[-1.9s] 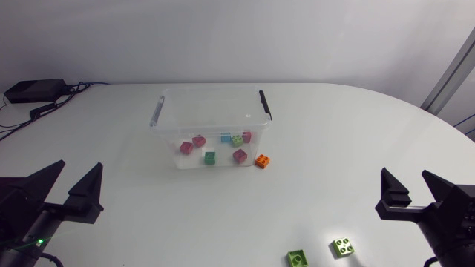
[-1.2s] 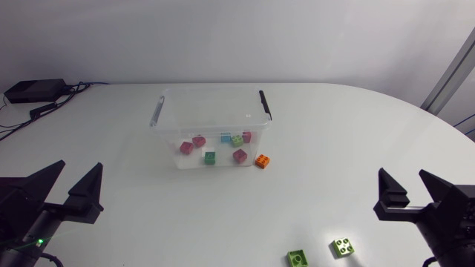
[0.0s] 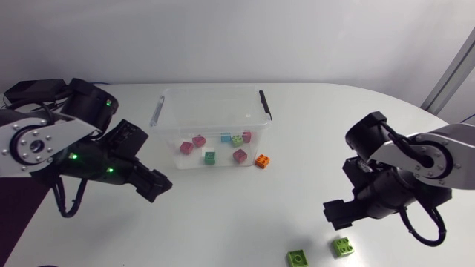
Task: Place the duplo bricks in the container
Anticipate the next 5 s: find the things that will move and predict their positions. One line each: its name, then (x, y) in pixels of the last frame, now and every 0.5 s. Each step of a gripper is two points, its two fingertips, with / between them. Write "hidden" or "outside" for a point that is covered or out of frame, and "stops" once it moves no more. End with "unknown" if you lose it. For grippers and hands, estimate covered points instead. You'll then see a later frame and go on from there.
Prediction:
lime green duplo brick: (342, 247) (342, 247) (344, 244) (356, 197) (368, 178) (373, 179) (373, 181) (374, 183) (358, 169) (331, 143) (293, 120)
lime green duplo brick: (297, 260) (297, 260) (297, 260) (297, 260) hidden hidden hidden hidden hidden (246, 125) (218, 111)
robot's left gripper: (148, 177)/(172, 194) (175, 177)/(194, 200) (202, 186)/(217, 216) (243, 203)/(255, 238) (266, 231)/(276, 266) (275, 249)/outside (284, 255)/outside (286, 256)/outside (286, 258)/outside (263, 181)/(271, 194) (201, 85)/(211, 91)
robot's right gripper: (332, 224)/(367, 215) (329, 252)/(360, 245) (337, 246)/(348, 243) (341, 195)/(353, 193) (360, 178)/(372, 179) (366, 180)/(378, 181) (364, 180)/(376, 182) (363, 183)/(375, 184) (365, 183)/(377, 184) (336, 152)/(347, 152) (279, 114)/(290, 114)

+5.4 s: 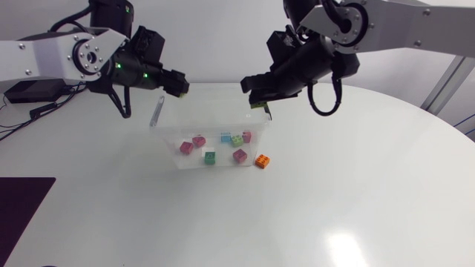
lime green duplo brick: (258, 102) (246, 131) (241, 144) (240, 145) (240, 145) (240, 145) (240, 145) (240, 145) (236, 143) stops
lime green duplo brick: (180, 92) (214, 130) (227, 145) (226, 145) (226, 145) (226, 145) (226, 145) (226, 145) (221, 146) stops
orange duplo brick: (262, 161) (262, 161) (262, 161) (262, 161) (262, 160) (262, 160) (277, 140) (258, 97) (247, 127) (244, 146) (243, 146)
robot's left gripper: (172, 84)/(189, 90) (141, 65)/(174, 77) (91, 86)/(131, 101) (79, 114)/(120, 129) (69, 128)/(111, 142) (66, 132)/(108, 146) (55, 135)/(100, 149) (45, 142)/(92, 153) (36, 144)/(84, 155) (26, 147)/(78, 158) (31, 149)/(82, 159)
robot's right gripper: (251, 102)/(261, 101) (231, 108)/(251, 103) (257, 120)/(284, 111) (261, 159)/(283, 145) (262, 174)/(282, 161) (260, 168)/(271, 160) (278, 154)/(285, 149) (261, 100)/(271, 94) (242, 113)/(259, 103) (289, 97)/(322, 83) (359, 120)/(401, 112)

